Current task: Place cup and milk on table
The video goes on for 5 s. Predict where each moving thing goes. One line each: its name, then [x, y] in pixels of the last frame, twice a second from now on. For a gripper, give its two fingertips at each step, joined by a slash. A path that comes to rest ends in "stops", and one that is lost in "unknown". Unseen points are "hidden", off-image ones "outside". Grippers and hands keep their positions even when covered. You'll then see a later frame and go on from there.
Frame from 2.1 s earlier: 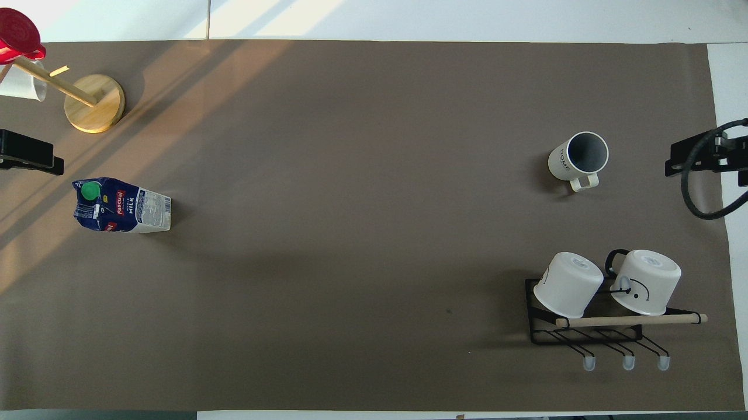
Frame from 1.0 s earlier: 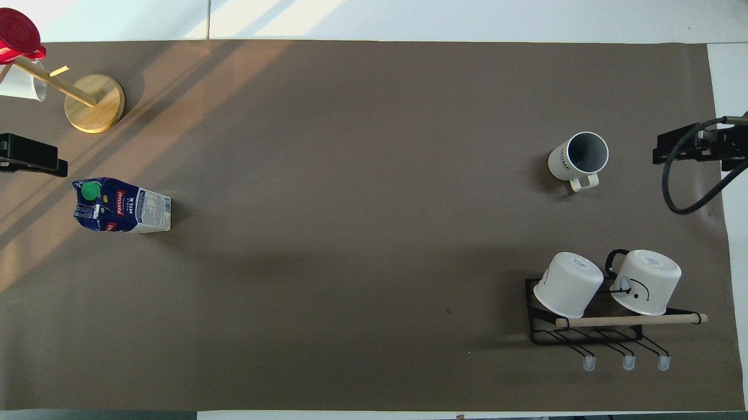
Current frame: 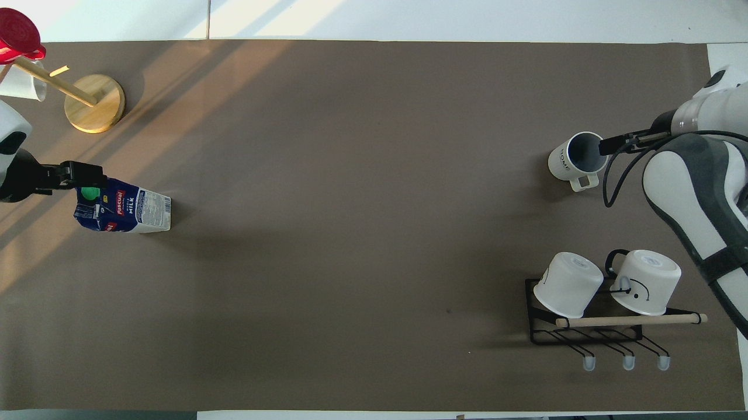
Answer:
white mug with dark interior: [579, 160] [579, 160] [574, 163] [561, 146] [480, 150] [416, 173] [387, 197] [391, 205] stops
blue milk carton: [122, 207] [122, 207] [122, 206] [122, 202] [98, 189] [65, 184] [60, 181] [62, 179] [100, 173] [213, 171] [293, 180]
robot's left gripper: [100, 180]/[47, 187] [114, 186]/[64, 193] [118, 188]/[69, 195] [109, 188]/[85, 191] [79, 175]/[56, 178] [31, 167]/[4, 171] [33, 162]/[6, 165] [33, 162]/[5, 165] [62, 149]/[34, 153] [220, 152]/[194, 156] [305, 168]/[282, 173]
robot's right gripper: [650, 141]/[604, 148] [623, 153]/[591, 160] [599, 156]/[597, 156] [589, 142]/[587, 142] [502, 149]/[499, 149] [432, 175]/[430, 175] [410, 199]/[408, 199] [413, 205]/[410, 205] [438, 197]/[401, 194] [542, 169]/[488, 160] [692, 183]/[629, 170]

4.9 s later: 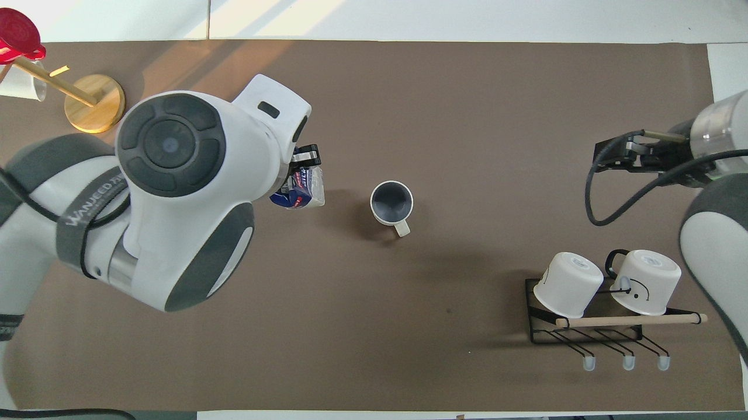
blue milk carton: [293, 180] hidden hidden hidden hidden hidden hidden [342, 202] stops
robot's left gripper: [292, 163]/[268, 169] [332, 177]/[310, 183] [347, 187]/[326, 192] [351, 190]/[330, 195] [352, 192]/[332, 197] [365, 190]/[319, 200] [344, 184]/[290, 198] [252, 174]/[195, 184] [133, 167]/[69, 170] [51, 166]/outside [51, 160]/outside
robot's right gripper: [657, 177]/[597, 165] outside/[687, 169] outside/[689, 169] outside/[690, 169] outside/[685, 169] outside/[681, 169] stops

